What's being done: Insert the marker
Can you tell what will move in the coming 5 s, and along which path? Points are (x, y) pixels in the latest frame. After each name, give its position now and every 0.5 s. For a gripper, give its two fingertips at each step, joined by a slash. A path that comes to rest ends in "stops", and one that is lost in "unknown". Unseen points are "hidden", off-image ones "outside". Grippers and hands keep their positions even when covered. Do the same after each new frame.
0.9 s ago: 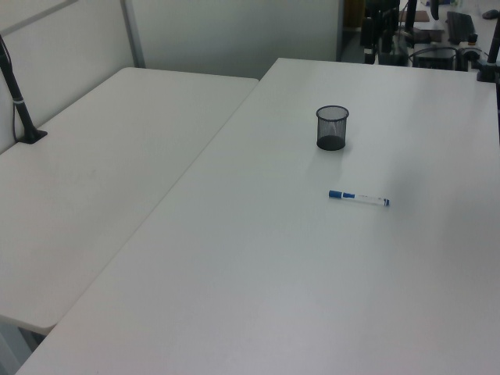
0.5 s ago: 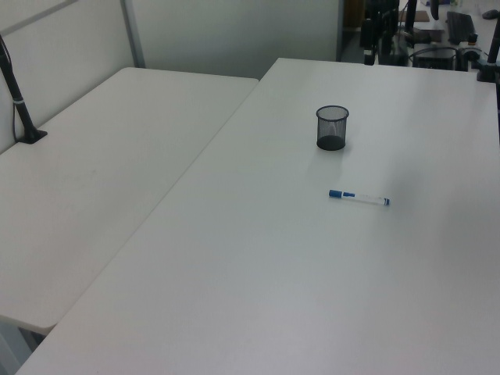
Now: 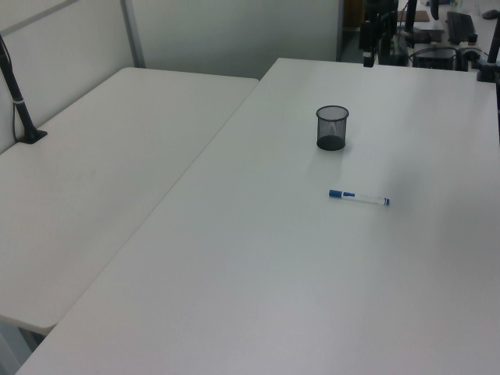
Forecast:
blue and white marker: (359, 198) (359, 198) (359, 198) (359, 198) (359, 198) (359, 198) (359, 198) (356, 190) (348, 134) (342, 91) (338, 71)
gripper: (384, 56)/(368, 67) (381, 66)/(365, 78) (357, 106)/(345, 120) (344, 139)/(335, 154) (337, 173)/(330, 187) (336, 187)/(332, 198) (336, 193)/(334, 199) (335, 193)/(334, 197) (324, 127)/(322, 130) (325, 76)/(322, 78) (327, 47)/(323, 50)

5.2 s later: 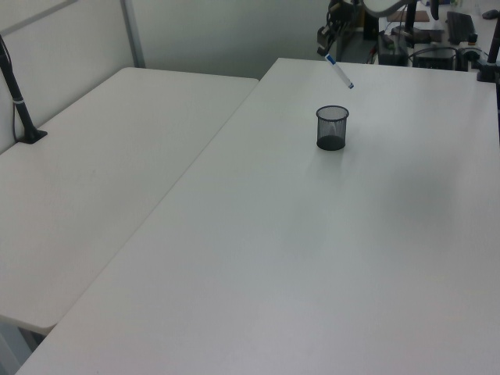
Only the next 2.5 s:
blue and white marker: (337, 68) (332, 88) (328, 108) (330, 123) stops
gripper: (324, 51)/(321, 54) (318, 74)/(314, 77) (314, 87)/(311, 91) (321, 79)/(306, 94) (338, 87)/(318, 102) (353, 83)/(335, 97)

